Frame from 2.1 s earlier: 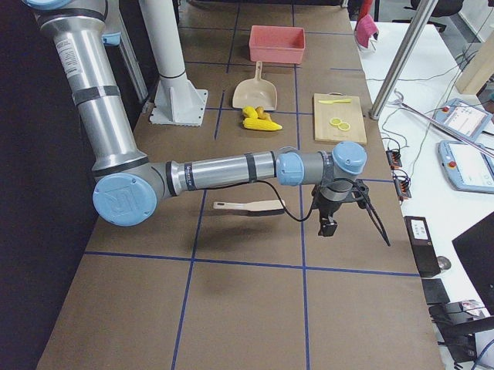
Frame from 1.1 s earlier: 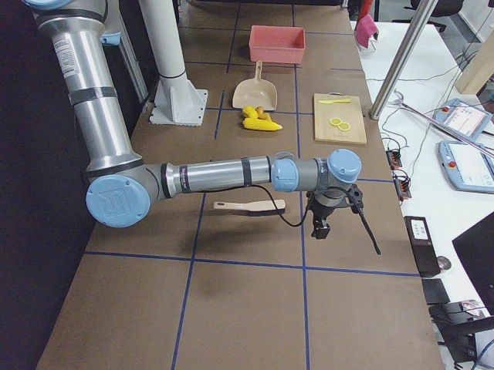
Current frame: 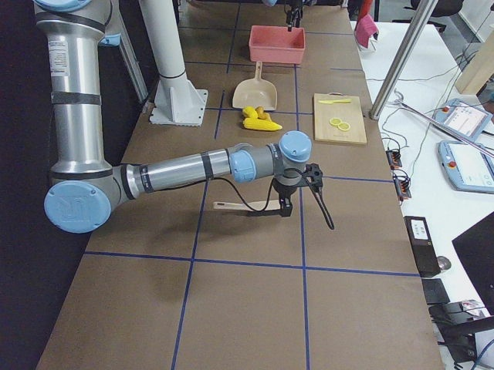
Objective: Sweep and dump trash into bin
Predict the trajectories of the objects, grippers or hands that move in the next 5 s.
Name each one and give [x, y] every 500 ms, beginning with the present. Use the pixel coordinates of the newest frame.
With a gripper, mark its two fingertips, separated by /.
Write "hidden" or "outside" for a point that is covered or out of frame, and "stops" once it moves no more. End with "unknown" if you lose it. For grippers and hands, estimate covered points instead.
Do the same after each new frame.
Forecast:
beige hand brush with black bristles: [251, 207] [251, 207] [251, 207] [252, 205] [254, 200] [258, 178] [259, 158] [258, 149] [257, 142] [255, 135] [255, 129]
beige dustpan: [255, 90] [255, 90] [255, 90] [255, 90] [255, 90] [255, 90] [255, 90] [258, 90] [262, 91] [266, 91] [266, 93]
robot's left gripper: [298, 29]/[291, 32] [296, 46]/[286, 48] [294, 52]/[283, 55] [292, 55]/[281, 58] [286, 60]/[272, 62] [279, 66]/[263, 66] [271, 72]/[256, 71] [268, 75]/[254, 74] [266, 77]/[259, 76] stops
robot's right gripper: [279, 191]/[283, 214] [257, 191]/[257, 212] [242, 195]/[241, 216] [231, 201]/[231, 220] [233, 201]/[233, 207] [240, 178]/[241, 184] [241, 158]/[242, 163] [239, 146]/[239, 151] [238, 138]/[238, 143] [237, 133]/[237, 137] [234, 124]/[234, 128]

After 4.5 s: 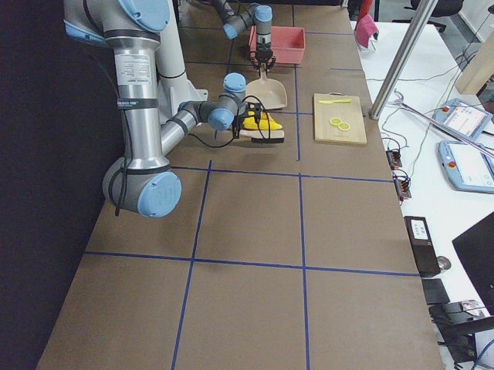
beige hand brush with black bristles: [255, 135] [255, 129] [254, 123] [255, 118] [257, 113] [259, 108] [265, 103] [271, 102] [282, 117] [286, 128] [286, 137]
beige dustpan: [266, 91] [266, 93] [266, 94] [265, 97] [263, 100] [262, 102] [265, 102] [273, 96] [294, 75] [304, 50] [305, 22]
yellow toy corn cob: [262, 125] [263, 121] [263, 117] [263, 114] [264, 112] [264, 110] [264, 110] [270, 104] [294, 81] [304, 54] [305, 25]
yellow toy potato: [250, 113] [249, 111] [248, 110] [249, 107] [251, 104] [252, 102] [254, 103] [260, 98] [281, 77] [292, 51] [294, 23]
tan toy ginger root: [263, 114] [262, 113] [262, 112] [264, 109] [266, 105] [268, 102] hidden hidden hidden hidden hidden
robot's left gripper: [268, 77]/[262, 77] [267, 78]/[262, 78] [267, 79]/[261, 79] [265, 84]/[259, 84] [264, 85]/[259, 85] [265, 87]/[260, 87] [266, 89]/[260, 89] [268, 89]/[262, 90] [282, 74]/[276, 75] [300, 34]/[295, 34] [297, 10]/[292, 11]
robot's right gripper: [237, 133]/[237, 138] [234, 124]/[234, 128] [235, 119]/[234, 123] [235, 114]/[235, 118] [237, 107]/[236, 111] [238, 103]/[238, 107] [242, 96]/[241, 101] [251, 92]/[250, 97] [264, 105]/[262, 110] [263, 128]/[262, 133] [264, 135]/[263, 140]

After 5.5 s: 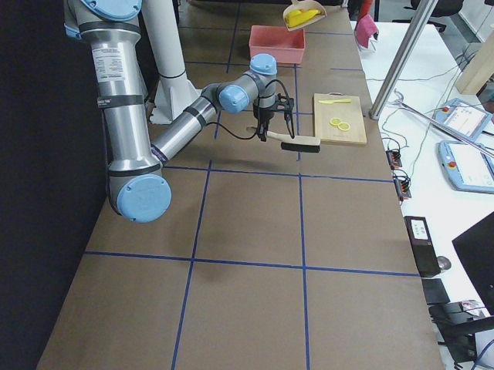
beige hand brush with black bristles: [286, 140] [286, 142] [286, 143] [286, 144] [286, 145] [286, 147] [286, 153] [284, 155] [281, 157] [281, 156] [277, 161]
beige dustpan: [303, 13] [302, 12] [301, 9] [300, 7] [305, 13] [301, 26] [272, 62] [263, 77] [258, 88] stops
yellow toy corn cob: [303, 17] [298, 23] [295, 27] hidden hidden hidden hidden hidden hidden hidden hidden
yellow toy potato: [294, 14] [293, 14] [287, 24] [273, 47] [270, 48] [268, 48] hidden hidden hidden hidden hidden
tan toy ginger root: [306, 12] [305, 12] [301, 23] [291, 48] stops
robot's left gripper: [297, 4]/[292, 5] [301, 0]/[296, 2] outside outside outside [303, 9]/[297, 10] [277, 46]/[272, 46] [263, 65]/[257, 64] [264, 71]/[259, 71] [266, 75]/[260, 74] [279, 61]/[267, 61]
robot's right gripper: [265, 136]/[264, 140] [265, 136]/[264, 141] [265, 138]/[264, 143] [265, 138]/[264, 143] [264, 139]/[263, 144] [264, 142]/[263, 146] [265, 149]/[264, 154] [262, 154]/[262, 160] stops

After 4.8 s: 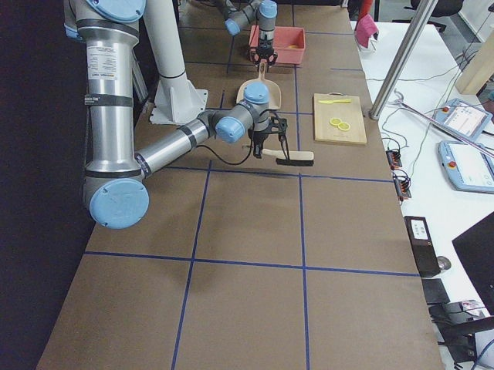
beige hand brush with black bristles: [281, 156] [273, 167] [264, 182] [254, 198] [247, 208] stops
robot's left gripper: [269, 72]/[261, 72] [294, 37]/[279, 40] [303, 10]/[292, 16] [304, 7]/[293, 13] [304, 8]/[293, 14] [304, 9]/[294, 15] [304, 6]/[295, 13] outside outside outside outside/[295, 0]
robot's right gripper: [260, 152]/[259, 157] [254, 160]/[254, 165] [235, 193]/[234, 199] [229, 202]/[228, 208] [227, 203]/[226, 209] [232, 191]/[229, 208] [249, 186]/[243, 208] [271, 198]/[267, 223] [274, 208]/[272, 234] [272, 219]/[272, 245] [272, 219]/[272, 246]

